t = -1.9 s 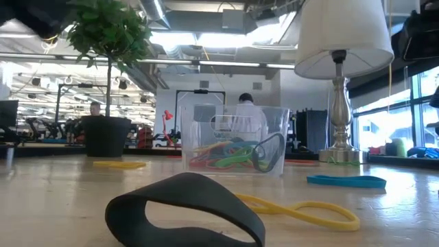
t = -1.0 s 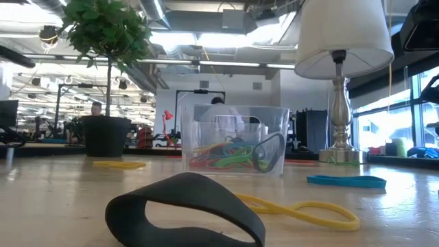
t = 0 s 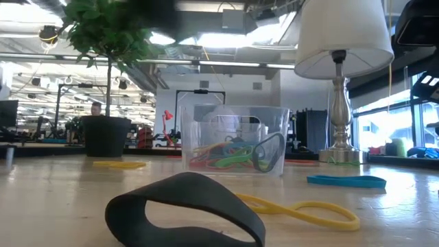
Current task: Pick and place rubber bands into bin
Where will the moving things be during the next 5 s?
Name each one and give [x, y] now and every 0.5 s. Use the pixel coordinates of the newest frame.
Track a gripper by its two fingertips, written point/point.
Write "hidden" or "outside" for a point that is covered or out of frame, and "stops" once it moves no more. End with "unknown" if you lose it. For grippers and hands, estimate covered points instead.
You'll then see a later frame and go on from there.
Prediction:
green rubber band: hidden [231, 88] [234, 116] [236, 143] [237, 154] stops
thin gray rubber band: hidden hidden hidden hidden hidden hidden hidden hidden hidden [246, 136] [233, 101]
robot's left gripper: [177, 45]/[177, 45] [241, 81]/[241, 81] [239, 108]/[239, 108] [234, 90]/[237, 86] [182, 75]/[182, 74] [146, 100]/[146, 100] [144, 106]/[144, 106] [144, 106]/[144, 106] [144, 106]/[144, 106] [146, 106]/[145, 105] [148, 103]/[148, 103]
robot's right gripper: outside [435, 105]/[435, 105] [415, 107]/[415, 107] [412, 106]/[412, 106] [343, 94]/[345, 100] [268, 64]/[275, 73] [231, 103]/[241, 105] [246, 146]/[254, 146] [251, 163]/[257, 162] [253, 138]/[253, 138] [237, 81]/[237, 81]

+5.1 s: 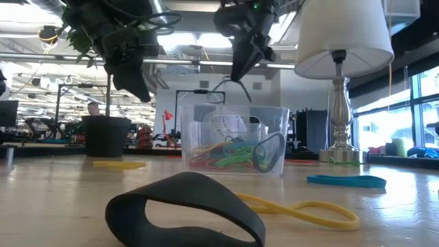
thin gray rubber band: [230, 92] [225, 118] [219, 145] stops
short yellow rubber band: [119, 165] [119, 165] [119, 165] [119, 165] [119, 165] [119, 165] [157, 125] [218, 132] [222, 151] stops
robot's left gripper: [149, 101]/[149, 101] [147, 95]/[147, 95] [148, 95]/[148, 95] [147, 98]/[147, 97] [144, 135]/[138, 135] [136, 172]/[132, 174] [138, 130]/[138, 130] [210, 41]/[210, 40] [226, 90]/[226, 90] [194, 53]/[194, 49] [131, 74]/[131, 74]
robot's right gripper: [234, 81]/[234, 81] [231, 115]/[232, 115] [238, 113]/[243, 114] [275, 94]/[279, 96] [345, 93]/[352, 100] [372, 88]/[379, 98] [387, 85]/[392, 95] [389, 84]/[393, 95] [394, 79]/[397, 91] [412, 83]/[410, 94] outside

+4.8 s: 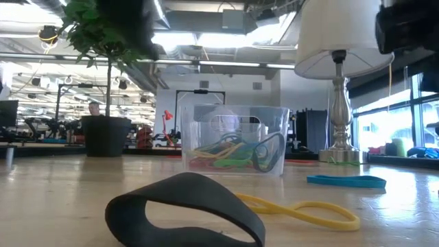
red rubber band: hidden hidden hidden [411, 144] [315, 65] [224, 91] [210, 157] stops
robot's left gripper: [158, 60]/[158, 59] [89, 88]/[89, 88] [69, 82]/[68, 82] [55, 79]/[55, 78] [51, 78]/[51, 78] [52, 78]/[52, 78] [57, 79]/[56, 79] [60, 80]/[60, 80] [59, 73]/[59, 73] [93, 42]/[93, 42] [193, 5]/outside
robot's right gripper: outside outside outside outside [284, 25]/[284, 25] [222, 71]/[222, 72] [231, 96]/[240, 98] [302, 79]/[308, 81] [354, 99]/[360, 101] [433, 119]/[434, 125] outside

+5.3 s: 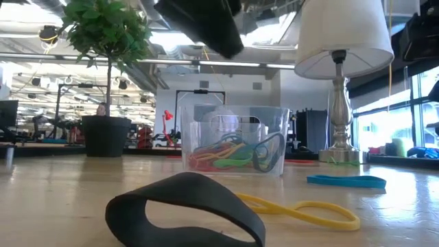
wide black rubber band: [185, 214] [185, 214] [207, 149] [228, 84] [240, 88] [234, 135] [231, 154] stops
blue rubber band: [346, 181] [346, 181] [346, 181] [346, 181] [346, 181] [346, 181] [346, 181] [346, 181] [346, 181] [329, 163] [285, 118]
robot's left gripper: [231, 49]/[210, 17] [229, 154]/[172, 127] [140, 204]/[128, 206] [191, 57]/[191, 56] [234, 91]/[234, 91] [216, 102]/[214, 100] [179, 49]/[176, 48] [113, 72]/[113, 72] [92, 83]/[91, 83] [92, 79]/[92, 79] [92, 79]/[92, 79]
robot's right gripper: outside outside outside outside outside outside [430, 97]/[425, 103] [333, 76]/[333, 77] [352, 153]/[351, 154] [360, 189]/[357, 186] [353, 132]/[353, 133]

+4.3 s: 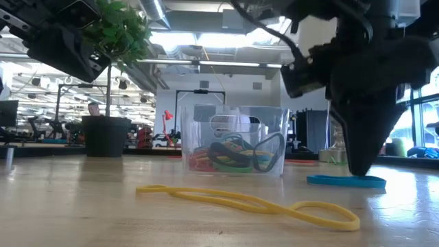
blue rubber band: [346, 181] [303, 136] [259, 90] [233, 83] [236, 126] [232, 142] [230, 145] stops
long yellow rubber band: [251, 205] [251, 205] [251, 205] [251, 205] [251, 205] [251, 205] [251, 205] [251, 205] [250, 205] [241, 187] [214, 105]
robot's left gripper: [91, 80]/[91, 80] [92, 79]/[92, 79] [93, 78]/[93, 78] [93, 78]/[92, 78] [93, 78]/[93, 78] [102, 70]/[99, 68] [136, 37]/[136, 37] [207, 51]/[199, 42] [217, 163]/[195, 160] [175, 228]/[160, 237] [196, 68]/[196, 68]
robot's right gripper: [357, 175]/[355, 173] [359, 180]/[359, 180] [288, 47]/[288, 47] [234, 78]/[234, 78] [240, 123]/[241, 123] [237, 113]/[245, 118] [278, 75]/[279, 80] [381, 89]/[379, 94] [402, 99]/[398, 104] stops

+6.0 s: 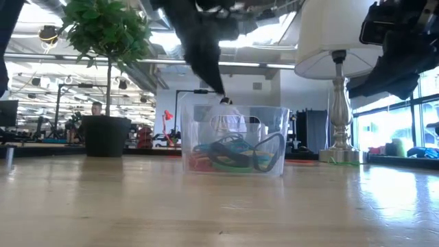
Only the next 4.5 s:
robot's left gripper: [222, 93]/[222, 93] [217, 112]/[217, 111] [196, 106]/[199, 107] [191, 143]/[197, 145] [187, 159]/[195, 161] [191, 159]/[191, 159] [209, 103]/[209, 103] [204, 114]/[211, 113] [187, 146]/[203, 147] [185, 161]/[196, 162]
robot's right gripper: [364, 89]/[363, 93] [343, 92]/[343, 95] [324, 91]/[325, 95] [312, 91]/[314, 94] [310, 89]/[312, 92] [310, 89]/[312, 93] [314, 92]/[316, 95] stops

